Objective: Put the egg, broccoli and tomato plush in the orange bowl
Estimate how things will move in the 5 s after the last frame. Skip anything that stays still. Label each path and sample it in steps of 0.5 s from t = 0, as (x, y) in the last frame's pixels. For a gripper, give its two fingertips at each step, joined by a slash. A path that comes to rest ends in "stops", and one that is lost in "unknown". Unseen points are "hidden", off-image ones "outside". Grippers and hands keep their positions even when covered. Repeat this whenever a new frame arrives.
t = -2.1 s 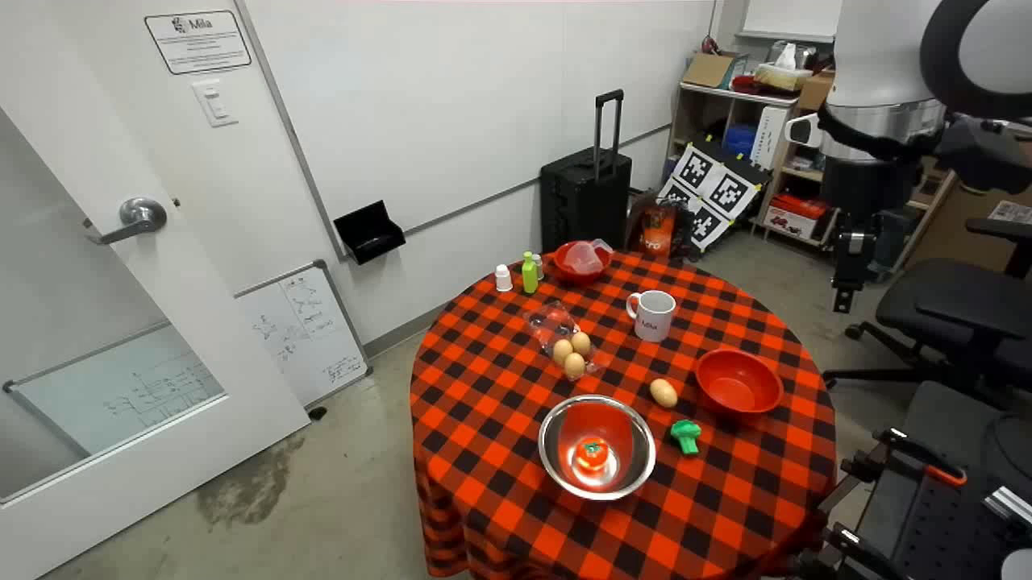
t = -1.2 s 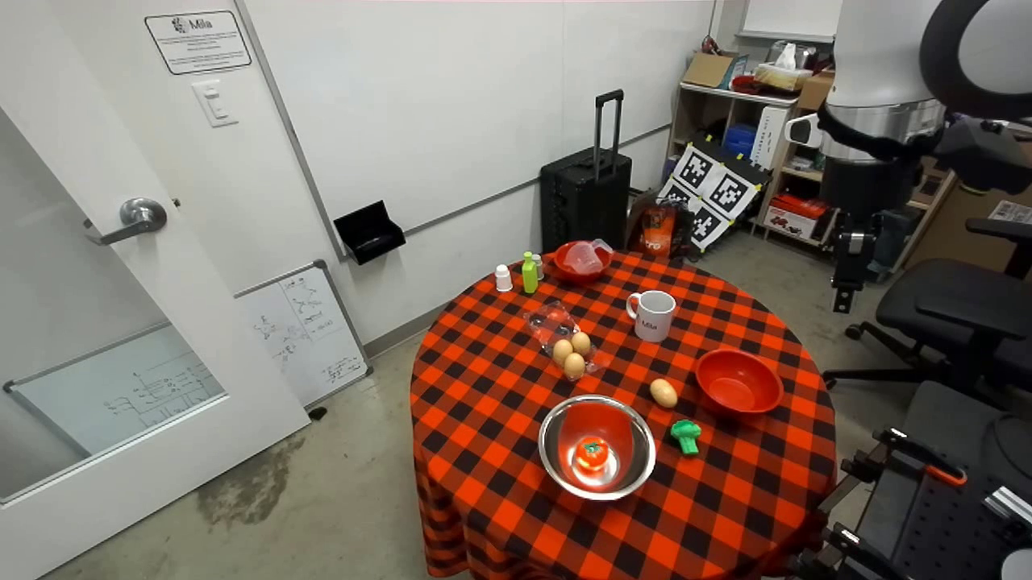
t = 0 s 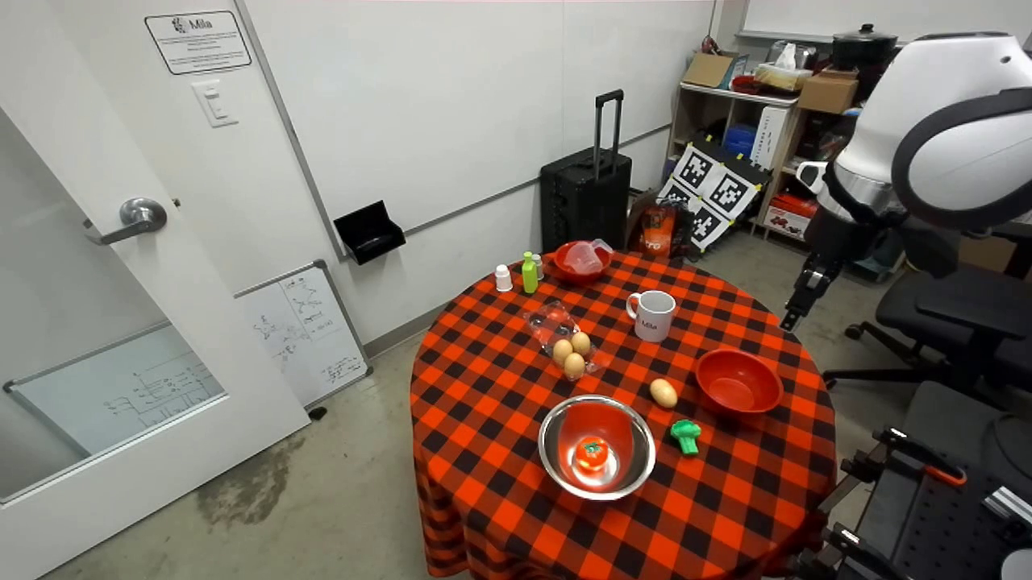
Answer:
brown egg: (663, 393) (663, 393) (663, 393) (663, 393) (663, 393) (663, 393) (663, 393) (665, 392) (670, 389) (675, 386) (689, 375)
gripper: (800, 298)/(784, 326) (766, 327)/(749, 350) (714, 357)/(699, 380) (690, 367)/(671, 388) (678, 367)/(654, 383) (670, 376)/(644, 393) (670, 384)/(642, 400) (672, 389)/(647, 403) (667, 393)/(652, 402) (672, 390)/(657, 399) (688, 374)/(673, 384)

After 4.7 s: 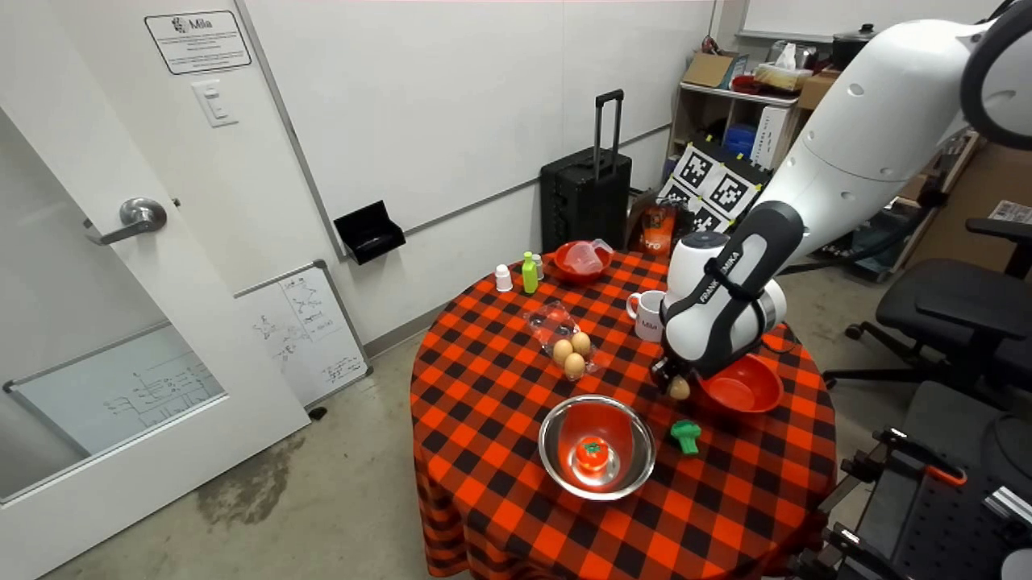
brown egg: (677, 385) (699, 366) (719, 360) (734, 373) (734, 386) (730, 387) (732, 384) (727, 385) (728, 384) hidden hidden
gripper: (679, 383)/(664, 392) (699, 364)/(683, 373) (727, 352)/(710, 359) (739, 370)/(722, 376) (739, 386)/(723, 391) (736, 387)/(714, 394) (738, 381)/(706, 390) (729, 366)/(696, 378) (713, 362)/(681, 379) (704, 387)/(671, 405) (699, 410)/(659, 425)

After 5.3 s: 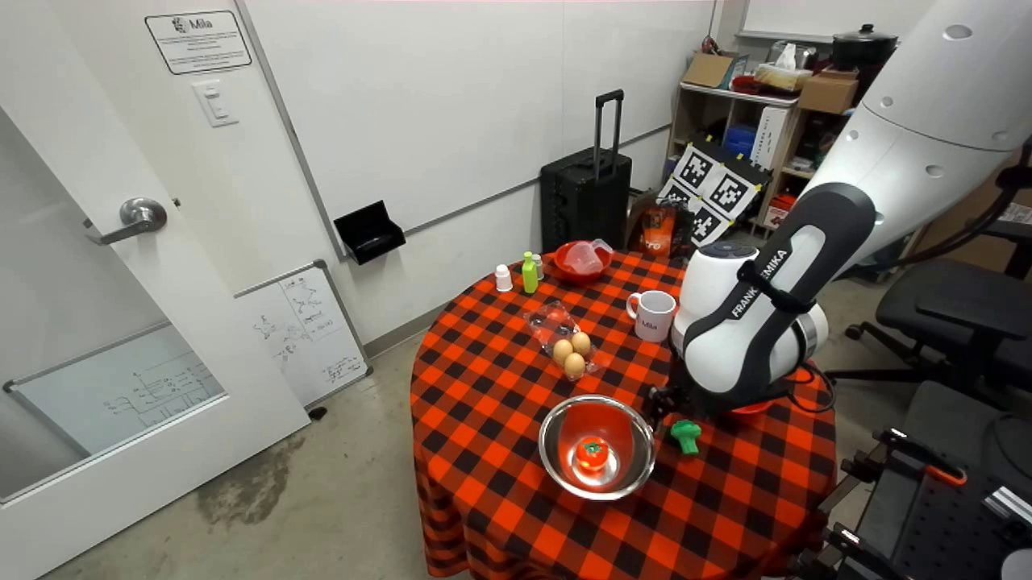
green toy broccoli: (685, 435) (685, 435) (685, 435) (685, 435) (685, 435) (685, 435) (685, 435) (684, 435) (678, 427) (683, 401) (703, 372)
gripper: (698, 418)/(656, 429) (709, 422)/(665, 431) (719, 424)/(675, 432) (721, 425)/(678, 431) (716, 426)/(675, 432) (708, 426)/(668, 433) (699, 433)/(669, 437) (694, 433)/(670, 437) (686, 426)/(661, 431) (690, 399)/(665, 404) (714, 367)/(688, 371)

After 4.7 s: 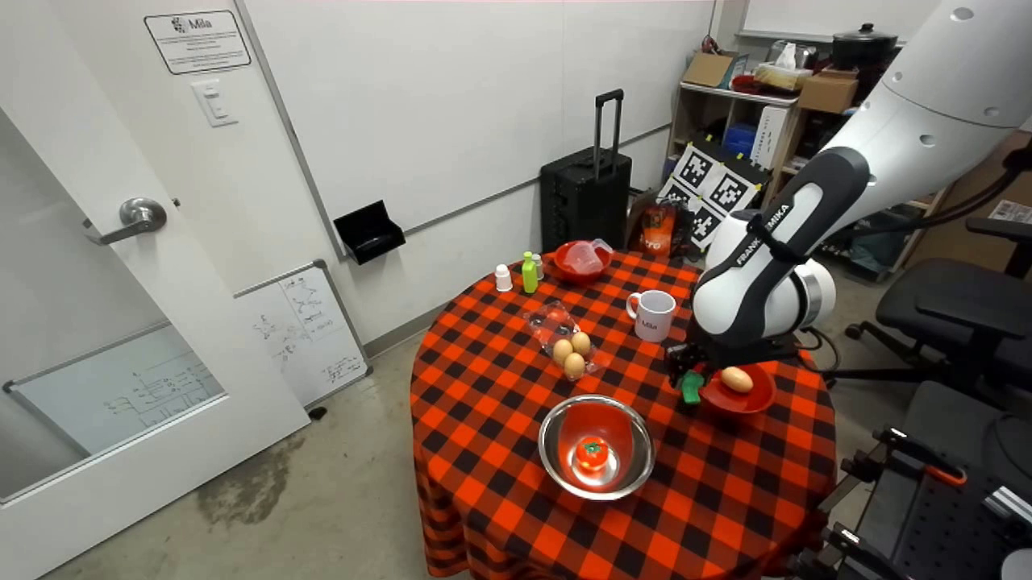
green toy broccoli: (690, 385) (714, 361) (722, 361) (723, 368) (719, 381) stops
gripper: (700, 383)/(675, 387) (725, 359)/(700, 362) (733, 355)/(709, 359) (734, 367)/(711, 370) (734, 369)/(702, 375) (734, 367)/(697, 374) (719, 357)/(685, 369) (689, 359)/(665, 382) (660, 370)/(650, 399) (635, 384)/(642, 416) (623, 397)/(634, 432)

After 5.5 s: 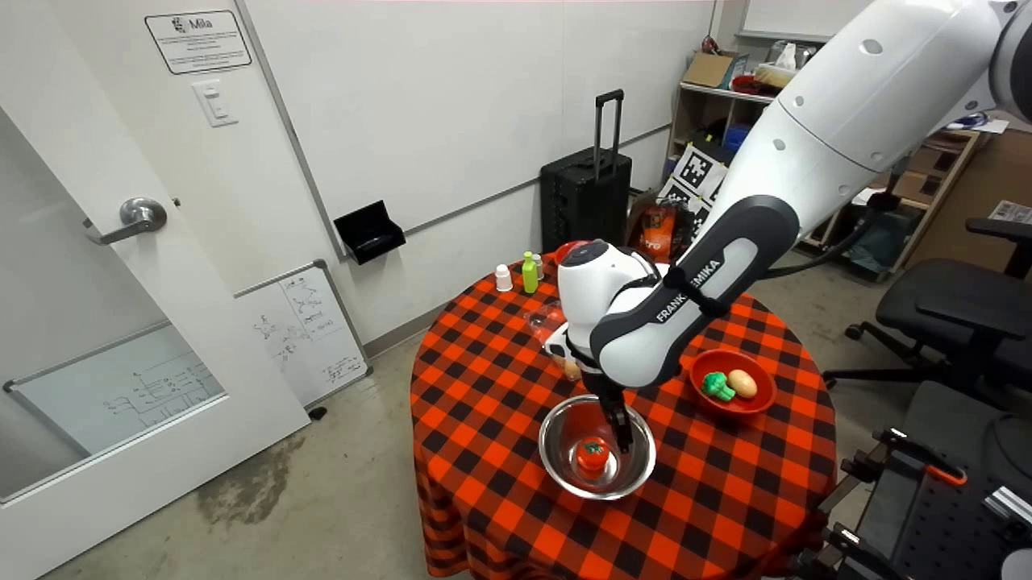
red tomato plush: (592, 453) (592, 453) (592, 453) (592, 453) (592, 453) (590, 453) (590, 452) (591, 450) (600, 426) (633, 382) (689, 358)
gripper: (608, 411)/(623, 448) (601, 420)/(621, 457) (596, 426)/(620, 461) (589, 429)/(613, 464) (581, 429)/(603, 464) (580, 434)/(601, 468) (583, 440)/(598, 466) (584, 440)/(598, 462) (590, 416)/(603, 438) (622, 374)/(631, 397) (682, 349)/(683, 370)

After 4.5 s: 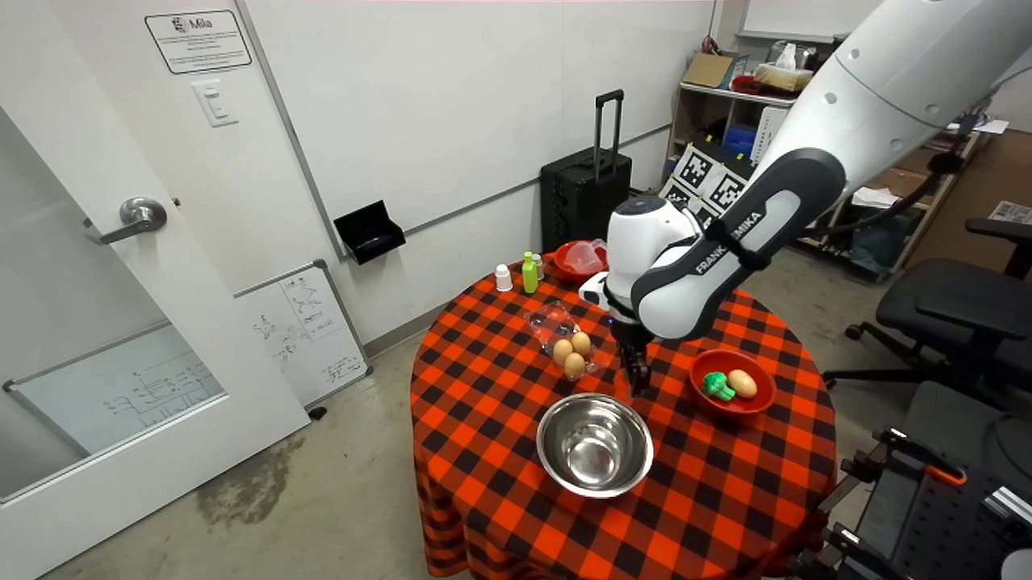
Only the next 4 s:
red tomato plush: (635, 379) (690, 358) (719, 359) (727, 368) (735, 377) (735, 381) (735, 395) stops
gripper: (626, 371)/(634, 394) (685, 349)/(686, 370) (720, 352)/(714, 371) (734, 362)/(724, 380) (743, 373)/(730, 390) (744, 375)/(731, 391) (748, 368)/(727, 392) (744, 365)/(723, 390) (730, 360)/(714, 386)

